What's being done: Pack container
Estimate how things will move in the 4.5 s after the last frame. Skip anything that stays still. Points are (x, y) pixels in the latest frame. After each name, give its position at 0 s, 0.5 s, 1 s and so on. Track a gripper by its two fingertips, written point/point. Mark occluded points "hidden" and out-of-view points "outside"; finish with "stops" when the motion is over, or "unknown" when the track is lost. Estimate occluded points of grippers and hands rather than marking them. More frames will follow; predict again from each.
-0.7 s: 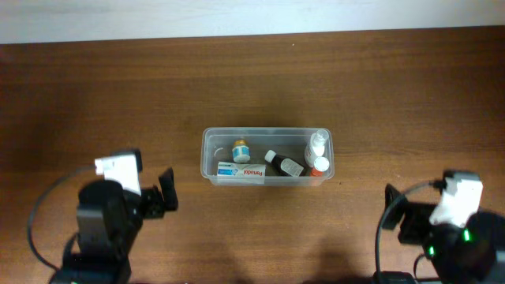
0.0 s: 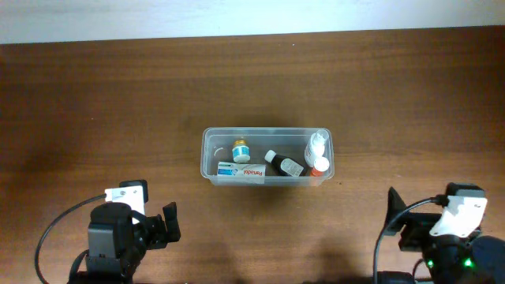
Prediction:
robot's left gripper: (132, 211)/(174, 206) (132, 211)/(174, 206) (132, 211)/(174, 206) (132, 211)/(174, 206) (124, 213)/(167, 206) (101, 189)/(146, 179) (119, 184)/(162, 180) stops
robot's right gripper: (391, 189)/(443, 191) (359, 171)/(406, 163) (348, 176)/(390, 167) stops

